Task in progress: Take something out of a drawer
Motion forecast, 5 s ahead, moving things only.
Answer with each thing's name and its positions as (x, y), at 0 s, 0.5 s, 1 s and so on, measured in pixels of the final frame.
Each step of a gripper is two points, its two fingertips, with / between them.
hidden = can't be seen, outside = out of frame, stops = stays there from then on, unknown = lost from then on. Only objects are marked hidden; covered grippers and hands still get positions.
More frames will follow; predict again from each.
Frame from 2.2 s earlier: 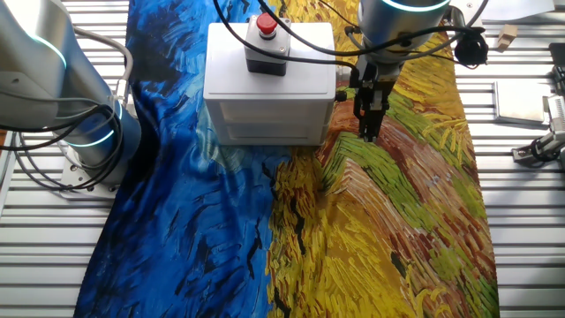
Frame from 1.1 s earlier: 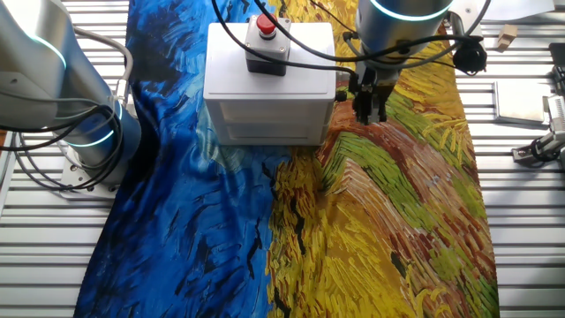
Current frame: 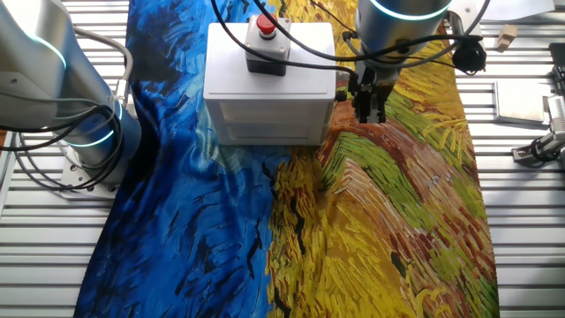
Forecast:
gripper: (360, 116)/(360, 116) (360, 116)/(360, 116) (359, 119)/(359, 119) (363, 130)/(363, 130) (361, 130)/(361, 130) (368, 115)/(368, 115) (376, 86)/(376, 86) (376, 72)/(376, 72) (374, 73)/(374, 73) stops

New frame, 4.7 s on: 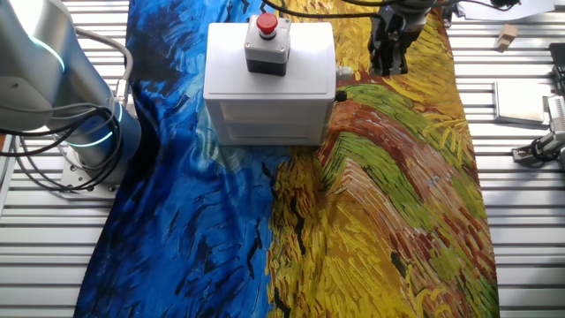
white drawer with knob: (332, 71) (332, 71) (332, 71) (331, 70) (331, 70) (330, 70) (330, 70) (332, 70) (337, 71) (343, 72) (348, 71)
gripper: (374, 74)/(374, 74) (363, 69)/(363, 74) (360, 56)/(361, 81) (352, 60)/(353, 81) (351, 67)/(351, 76) (350, 61)/(351, 78) (346, 64)/(347, 80) (347, 68)/(347, 78) (355, 68)/(356, 79) (363, 68)/(364, 78) (368, 68)/(369, 78)

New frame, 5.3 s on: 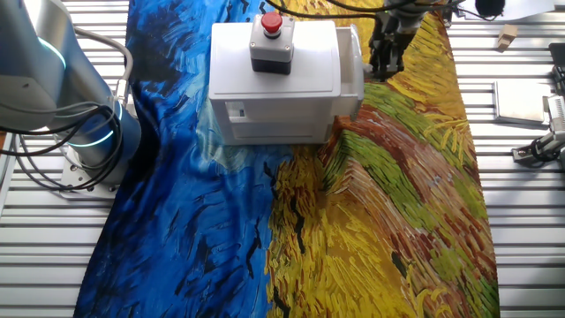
white drawer with knob: (350, 71) (355, 69) (359, 69) (362, 69) (366, 68) (371, 67) stops
wooden block: hidden hidden hidden (342, 71) (347, 70) (352, 70) stops
white plastic cabinet: (275, 82) (276, 82) (278, 81) (279, 81) (281, 81) (286, 81) stops
box with red stop button: (272, 44) (273, 43) (275, 43) (277, 43) (279, 43) (284, 42) stops
gripper: (373, 69)/(374, 79) (381, 67)/(382, 78) (388, 66)/(389, 76) (393, 65)/(394, 75) (400, 63)/(401, 73) (403, 62)/(405, 72) (404, 62)/(406, 72) (405, 62)/(407, 72) stops

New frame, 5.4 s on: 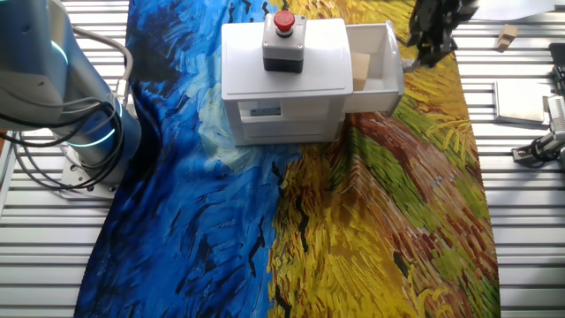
gripper: (409, 45)/(415, 62) (387, 24)/(396, 47) (355, 27)/(368, 62) (361, 33)/(372, 68) (363, 42)/(371, 76) (363, 43)/(367, 78) (359, 48)/(361, 82) (354, 51)/(356, 84) (352, 53)/(354, 85) (351, 58)/(354, 84) (354, 57)/(358, 81)

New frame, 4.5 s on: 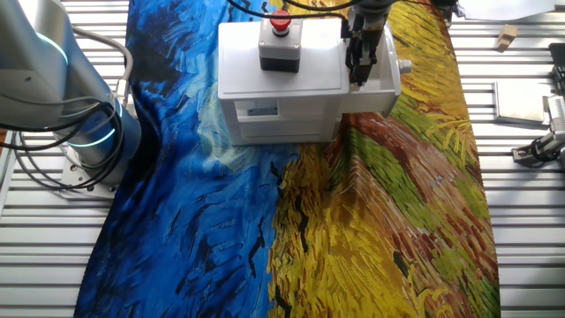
wooden block: (353, 71) (356, 70) (358, 68) (362, 64) (366, 53) (370, 39) (365, 27) (366, 25) (364, 26) (376, 49) (394, 72)
gripper: (351, 58)/(355, 84) (355, 56)/(360, 80) (360, 53)/(364, 77) (365, 50)/(370, 74) (368, 38)/(375, 63) (372, 19)/(382, 45) (364, 11)/(378, 36) (366, 8)/(381, 33) (365, 9)/(379, 35) (379, 38)/(397, 63) (397, 68)/(420, 91)

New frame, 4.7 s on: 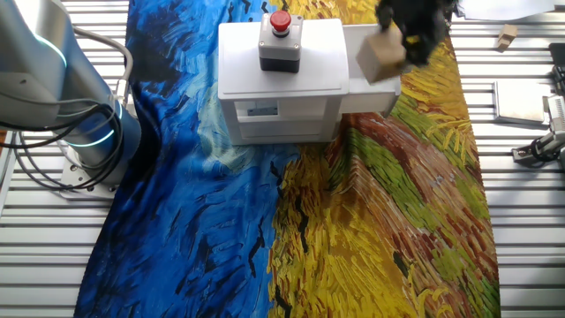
wooden block: (381, 57) (402, 82) (403, 84) (403, 106) (411, 140) (409, 140) (415, 151) (415, 161) (416, 169) (417, 170) (415, 177)
gripper: (384, 46)/(403, 71) (398, 69)/(421, 93) (399, 68)/(420, 93) (406, 91)/(420, 120) (412, 123)/(426, 153) (410, 123)/(427, 152) (420, 133)/(434, 162) (419, 150)/(430, 179) (421, 155)/(434, 183) (421, 155)/(433, 183) (420, 167)/(430, 196)

